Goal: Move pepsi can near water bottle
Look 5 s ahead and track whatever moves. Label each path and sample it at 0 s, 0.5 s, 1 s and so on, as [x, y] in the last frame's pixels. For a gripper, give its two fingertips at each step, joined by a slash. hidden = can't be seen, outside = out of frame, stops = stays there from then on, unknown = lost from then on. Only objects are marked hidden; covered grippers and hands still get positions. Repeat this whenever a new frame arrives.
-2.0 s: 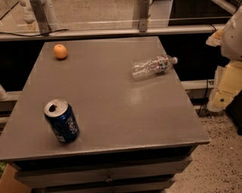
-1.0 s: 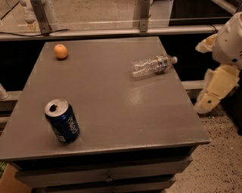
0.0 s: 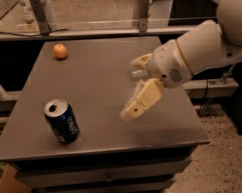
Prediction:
blue pepsi can: [62, 121] [62, 121] [62, 121] [62, 121] [62, 121] [62, 121] [59, 119] [73, 114] [100, 104] [106, 101] [128, 88]
robot gripper: [124, 117]/[132, 64] [106, 128]/[113, 70] [102, 135]/[109, 78] [95, 143]/[102, 86] [81, 146]/[89, 90] [59, 148]/[67, 97] [45, 140]/[57, 104] [63, 130]/[73, 101] [90, 121]/[101, 92] [97, 117]/[108, 89] [117, 104]/[131, 77]

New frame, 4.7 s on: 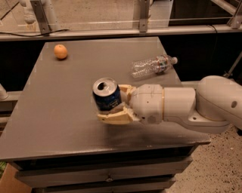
blue pepsi can: [108, 100] [138, 82] [159, 70] [171, 60] [176, 50] [181, 46] [185, 54] [185, 60] [181, 61] [178, 62] [175, 64]
robot gripper: [99, 116]/[110, 88] [126, 98]/[142, 72] [145, 84]/[164, 60] [155, 74]/[176, 52] [161, 62]/[183, 44] [166, 54]/[189, 41] [170, 59]/[191, 48] [172, 63]/[191, 53] [168, 64]/[187, 54] [166, 66]/[184, 56] [164, 67]/[181, 57]

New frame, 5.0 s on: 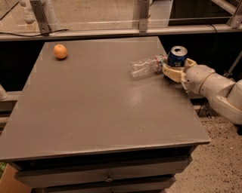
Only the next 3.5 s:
robot gripper: [164, 67]/[181, 57] [163, 67]/[181, 57] [163, 67]/[180, 57] [162, 68]/[181, 58] [158, 76]/[186, 58] [159, 83]/[194, 57] [176, 81]/[211, 46] [190, 80]/[223, 36]

